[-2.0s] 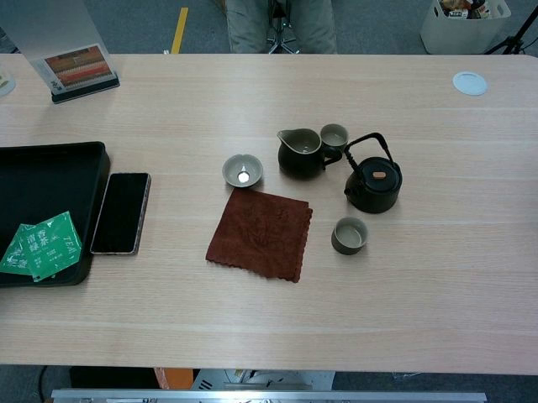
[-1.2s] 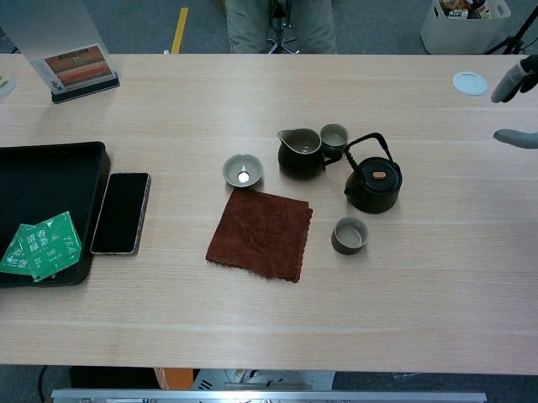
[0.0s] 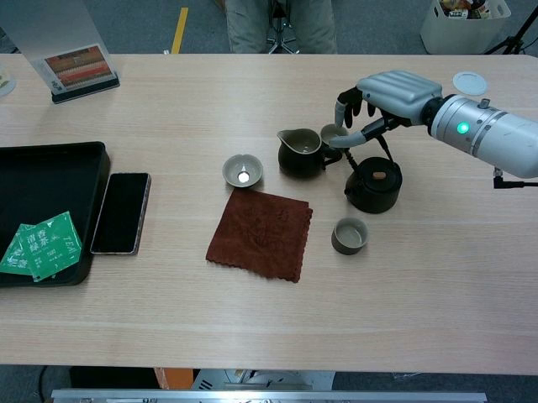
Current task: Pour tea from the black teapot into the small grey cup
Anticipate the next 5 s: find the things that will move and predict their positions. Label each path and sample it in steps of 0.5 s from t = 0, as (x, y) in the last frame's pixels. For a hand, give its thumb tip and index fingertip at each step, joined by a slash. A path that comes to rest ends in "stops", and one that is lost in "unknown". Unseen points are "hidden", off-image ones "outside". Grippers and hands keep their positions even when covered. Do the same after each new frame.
black teapot: (373, 179) (373, 179) (374, 179) (378, 183) (382, 188) (384, 190) (384, 190) (378, 185) (375, 184) (371, 185) (371, 172)
five-fingered robot hand: (330, 143)/(339, 126) (332, 153)/(342, 138) (334, 158)/(345, 145) (345, 159)/(357, 146) (355, 170)/(367, 152) (359, 180)/(371, 157) (360, 186)/(374, 161) (357, 187)/(375, 161) (354, 188)/(374, 162) (351, 186)/(373, 162) (346, 154)/(376, 144)

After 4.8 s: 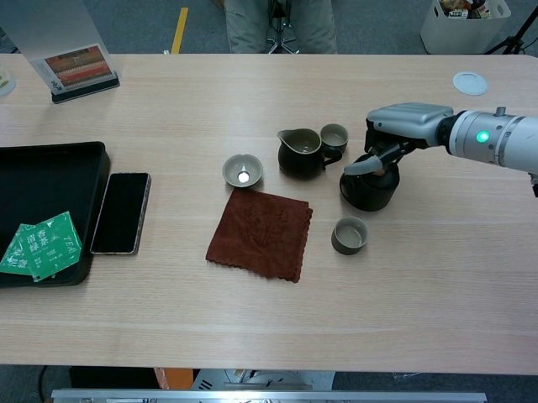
black teapot: (370, 176) (372, 166) (370, 149) (370, 143) (374, 151) (381, 166) (382, 179) (383, 183) (379, 181) (375, 179) (372, 176)
five-fingered robot hand: (346, 170)/(374, 153) (346, 130)/(378, 132) (356, 109)/(381, 113) (356, 110)/(378, 112) (358, 127)/(378, 125) (362, 153)/(379, 145) (363, 176)/(379, 163) (363, 186)/(378, 171) (360, 189)/(374, 174) (357, 192)/(371, 176) (355, 194)/(368, 178)

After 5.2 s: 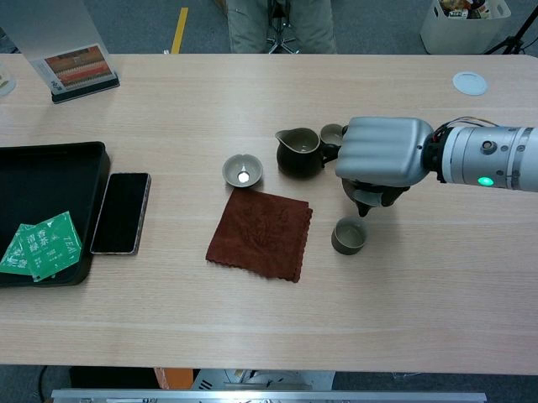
black teapot: (371, 175) (366, 175) (364, 174) (364, 176) (363, 177) (363, 177) (361, 177) (361, 178) (373, 176) (385, 173) (386, 186)
five-fingered robot hand: (355, 195)/(367, 179) (351, 197)/(361, 181) (348, 199)/(359, 183) (348, 205)/(359, 187) (348, 208)/(358, 191) (347, 209)/(357, 192) (346, 209)/(356, 193) (346, 205)/(357, 187) (353, 187)/(369, 171) (368, 165)/(383, 154) (373, 171)/(391, 160)

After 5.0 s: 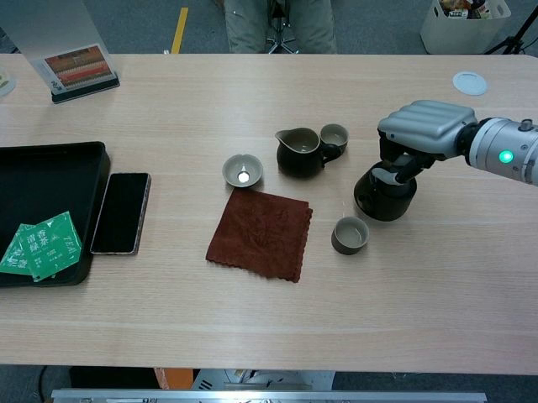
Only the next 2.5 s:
five-fingered robot hand: (373, 171)/(391, 160) (372, 180)/(389, 168) (372, 182)/(383, 168) (371, 183)/(373, 166) (373, 171)/(368, 156) (424, 128)/(414, 108)

